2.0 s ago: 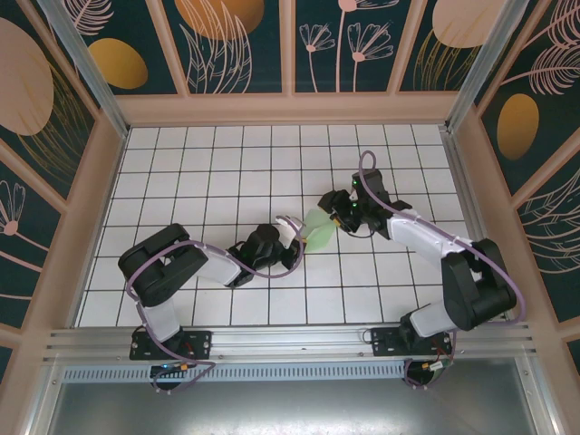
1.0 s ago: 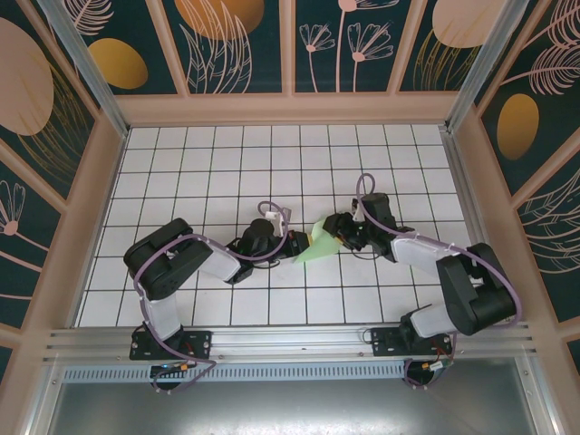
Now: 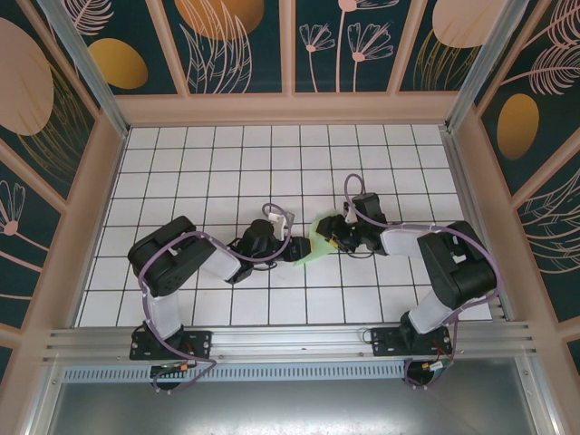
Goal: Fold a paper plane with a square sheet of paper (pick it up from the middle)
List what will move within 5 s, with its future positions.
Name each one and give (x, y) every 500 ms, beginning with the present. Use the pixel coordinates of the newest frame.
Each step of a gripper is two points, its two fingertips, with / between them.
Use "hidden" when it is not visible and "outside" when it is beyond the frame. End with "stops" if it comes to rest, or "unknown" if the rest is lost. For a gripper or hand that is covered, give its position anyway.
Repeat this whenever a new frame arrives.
light green paper: (322, 239) (321, 239) (321, 238) (308, 231) (309, 232) (314, 235) stops
robot's left gripper: (306, 244)/(313, 245) (310, 239)/(315, 240) (308, 238)/(309, 238) (285, 224)/(286, 224) (291, 236)/(292, 236) (308, 236)/(310, 237) (311, 243)/(312, 243) (312, 242)/(314, 242) (311, 244)/(316, 244) (301, 238)/(305, 237) (309, 240)/(312, 240)

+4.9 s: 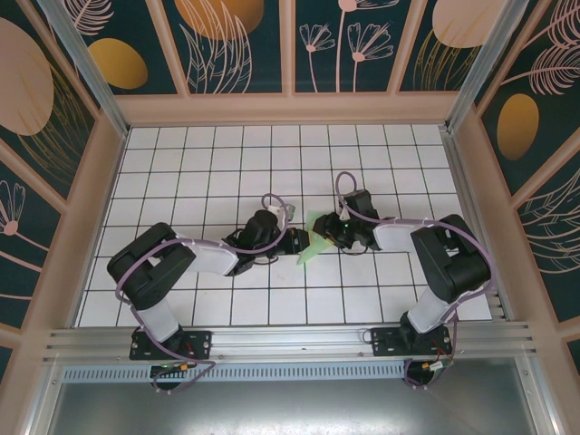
robot's left gripper: (308, 238)/(311, 238) (310, 242)/(312, 242) (307, 243)/(309, 243) (306, 243)/(307, 243) (306, 244)/(307, 243) (303, 243)/(305, 243) (302, 243)/(303, 243) (301, 243)/(302, 243) (301, 244)/(302, 244) (299, 248)/(299, 248) (297, 253)/(298, 253)
robot's right gripper: (315, 230)/(324, 236) (313, 228)/(323, 235) (312, 228)/(322, 234) (313, 229)/(322, 234) (312, 229)/(320, 233) (309, 229)/(319, 233) (308, 228)/(318, 233) (307, 228)/(317, 233) (306, 226)/(316, 230) (310, 215)/(311, 215) (301, 237)/(301, 237)

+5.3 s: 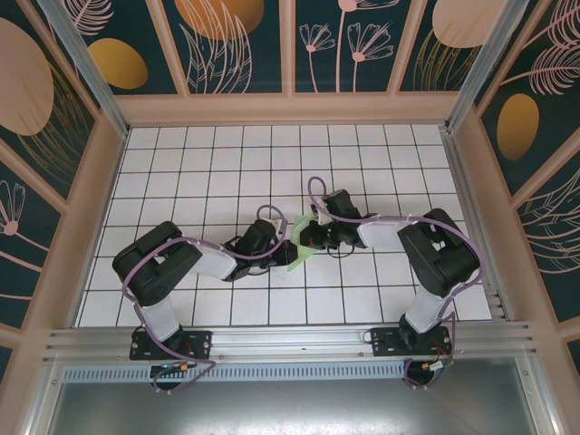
light green paper: (305, 238) (305, 237) (311, 228) (308, 231) (305, 233) (305, 234) (305, 234) (303, 237) stops
robot's right gripper: (300, 242)/(300, 242) (302, 240)/(302, 241) (307, 231)/(307, 231) (303, 236)/(303, 236) (301, 238)/(301, 238) (301, 238)/(301, 238) (301, 238)/(301, 238) (303, 232)/(303, 232) (296, 239)/(296, 239) (298, 235)/(298, 235) (304, 221)/(305, 221)

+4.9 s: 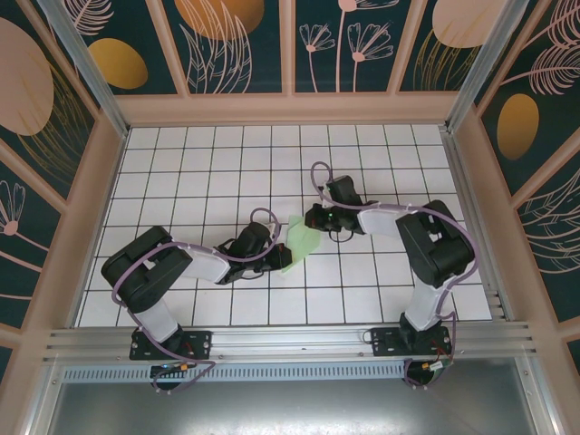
light green paper: (303, 239) (303, 239) (303, 239) (313, 228) (318, 223) (312, 229) (304, 238) (301, 242) stops
robot's left gripper: (291, 258)/(292, 258) (291, 258)/(292, 258) (291, 259)/(292, 259) (291, 259)/(291, 259) (288, 256)/(288, 256) (292, 244)/(295, 244) (294, 250)/(294, 250) (293, 252)/(293, 252) stops
robot's right gripper: (306, 221)/(306, 221) (293, 238)/(293, 238) (301, 236)/(301, 236) (324, 209)/(324, 209) (316, 221)/(316, 221) (307, 230)/(307, 230) (297, 242)/(298, 243) (297, 241)/(298, 241) (298, 240)/(298, 241) (310, 226)/(310, 226) (325, 210)/(326, 210)

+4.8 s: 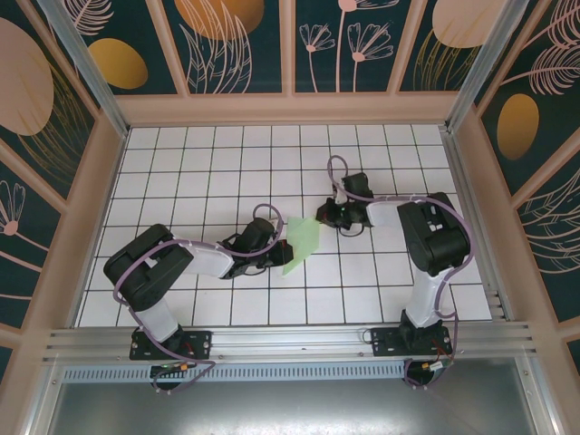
robot's left gripper: (292, 254)/(292, 254) (292, 255)/(293, 255) (292, 255)/(292, 255) (292, 255)/(293, 255) (292, 255)/(293, 255) (297, 252)/(300, 252) (292, 263)/(295, 263) (290, 266)/(292, 265) (285, 275)/(285, 274) (285, 261)/(285, 260) (286, 265)/(287, 264)
robot's right gripper: (317, 218)/(317, 218) (309, 216)/(309, 217) (313, 217)/(313, 217) (313, 214)/(313, 214) (299, 238)/(300, 238) stops

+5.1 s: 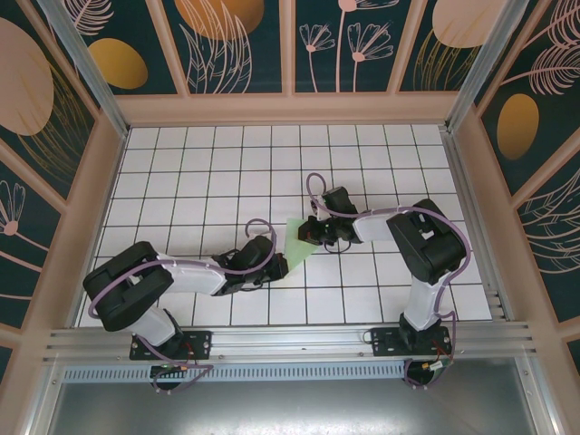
light green paper: (300, 243) (300, 243) (300, 243) (296, 241) (305, 222) (300, 229) (295, 237) stops
robot's left gripper: (286, 267)/(286, 267) (285, 268)/(286, 268) (285, 269)/(286, 268) (285, 269)/(285, 269) (283, 272)/(284, 272) (283, 260)/(284, 260) (283, 261)/(283, 261) (286, 262)/(286, 262) (288, 261)/(289, 261) (288, 261)/(289, 261) (272, 236)/(286, 233)
robot's right gripper: (298, 237)/(299, 237) (294, 237)/(294, 237) (288, 256)/(288, 256) (288, 257)/(288, 257) (300, 225)/(300, 225) (287, 247)/(287, 247) (286, 252)/(286, 252) (287, 250)/(287, 250) (294, 235)/(294, 235) (301, 215)/(301, 215) (304, 217)/(311, 220)

